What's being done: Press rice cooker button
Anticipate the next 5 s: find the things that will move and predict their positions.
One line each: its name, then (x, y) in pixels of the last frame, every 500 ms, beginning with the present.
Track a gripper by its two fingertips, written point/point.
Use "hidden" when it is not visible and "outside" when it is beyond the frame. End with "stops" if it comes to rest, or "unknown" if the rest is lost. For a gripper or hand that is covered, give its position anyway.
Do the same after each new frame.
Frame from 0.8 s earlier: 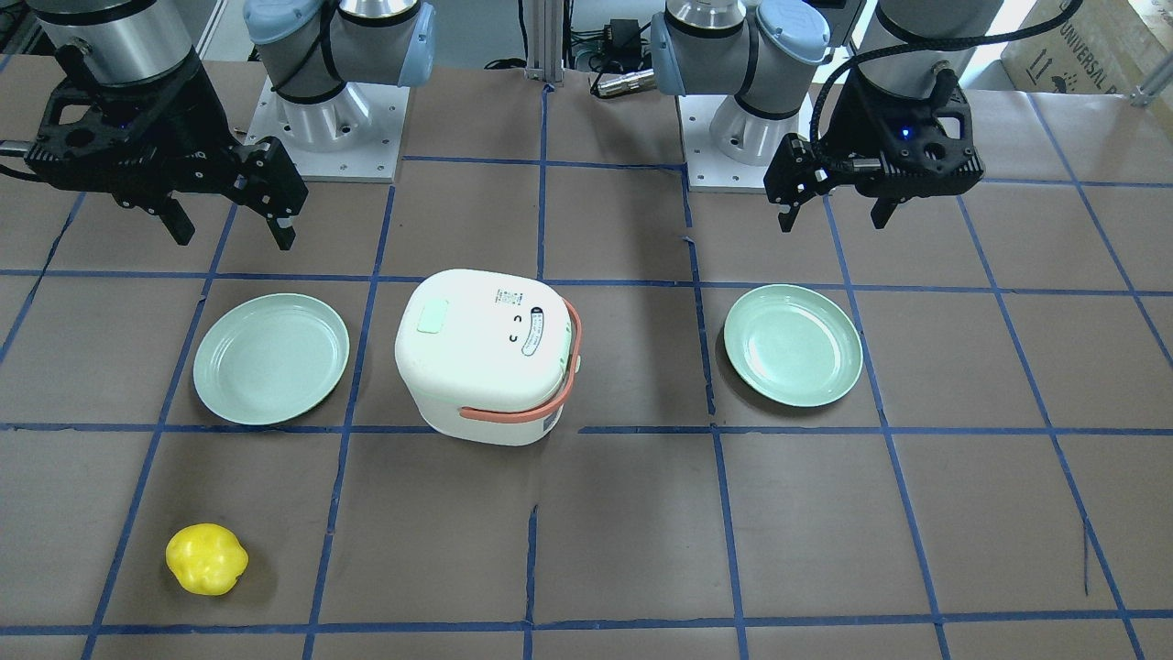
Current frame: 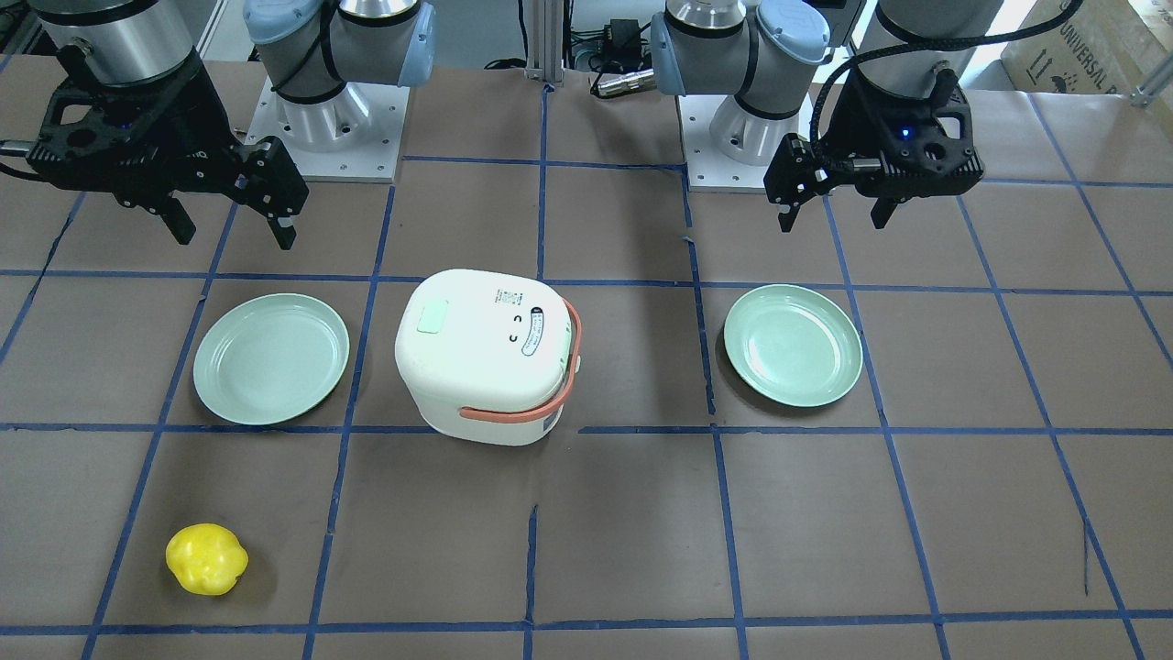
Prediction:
robot's right gripper: (279, 241)/(184, 234) (284, 240)/(189, 234) (296, 240)/(206, 238) (315, 247)/(276, 250) (338, 259)/(337, 259) (339, 263)/(338, 263) (375, 272)/(374, 272) (404, 294)/(403, 294) (421, 301)/(420, 302) (425, 310)/(424, 310) (426, 314)/(426, 314)

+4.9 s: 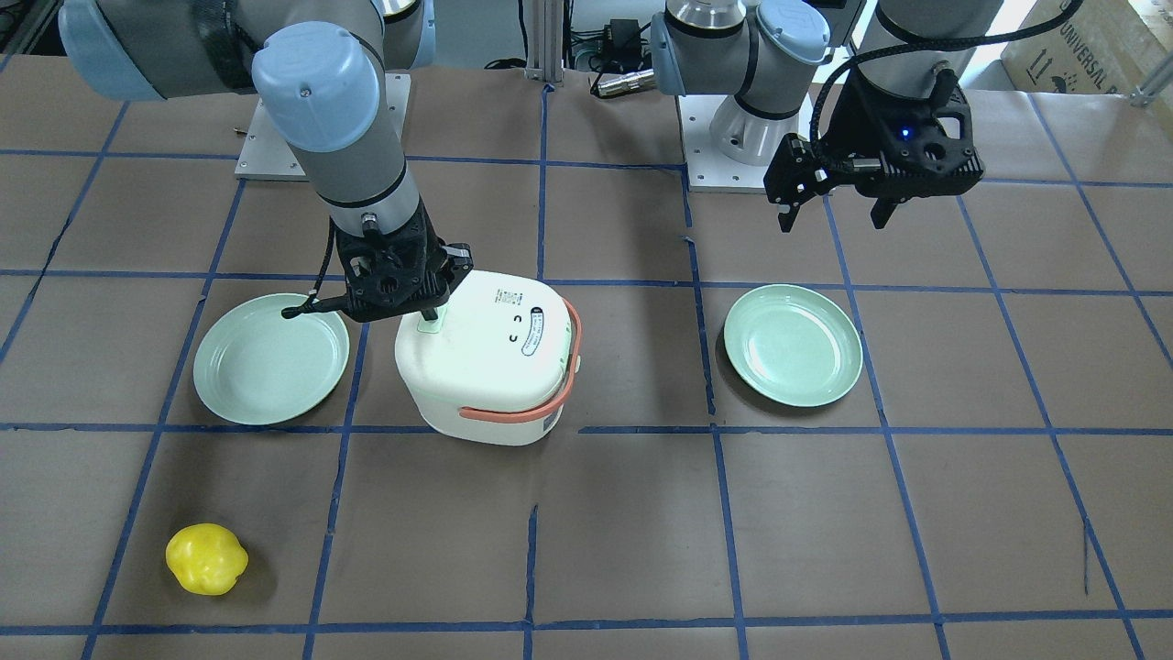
robot's right gripper: (426, 313)/(425, 313) (426, 315)/(426, 315) (423, 310)/(417, 312) (421, 275)/(356, 286) (333, 273)/(234, 278) (290, 275)/(190, 275) (284, 280)/(182, 280) (273, 287)/(168, 286) (281, 279)/(179, 278) (290, 267)/(191, 266) (290, 266)/(192, 265)

